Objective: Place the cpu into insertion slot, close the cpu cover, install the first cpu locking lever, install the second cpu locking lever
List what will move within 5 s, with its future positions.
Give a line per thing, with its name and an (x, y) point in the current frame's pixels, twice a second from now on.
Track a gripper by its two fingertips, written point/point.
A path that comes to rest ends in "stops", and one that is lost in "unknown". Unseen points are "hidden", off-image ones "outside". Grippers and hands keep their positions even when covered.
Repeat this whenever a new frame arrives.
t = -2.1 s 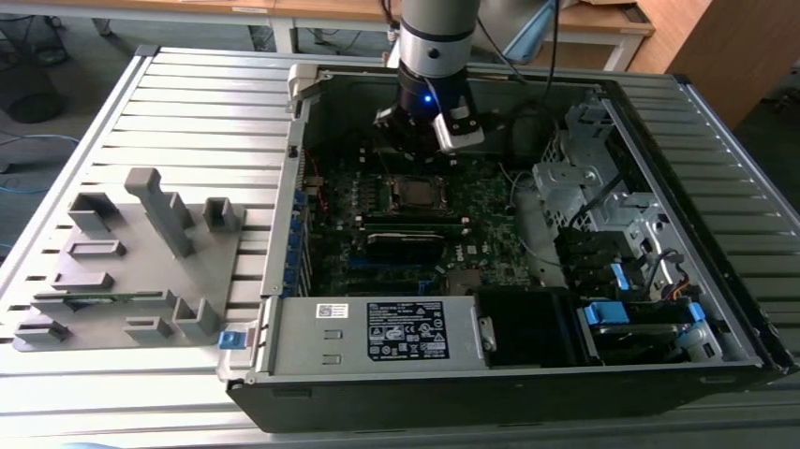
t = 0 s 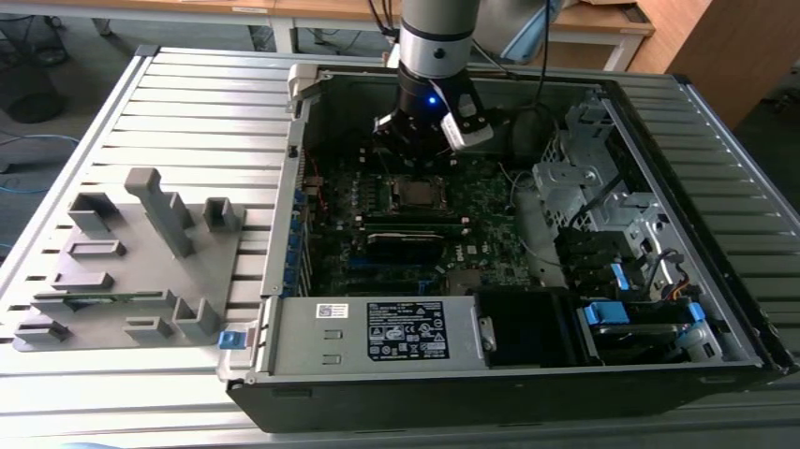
gripper: (422, 177)/(422, 177) (423, 177)/(423, 177) (424, 179)/(424, 179) (424, 182)/(424, 182) (424, 183)/(423, 183) (420, 183)/(420, 183) (415, 184)/(415, 184) (414, 186)/(413, 186) stops

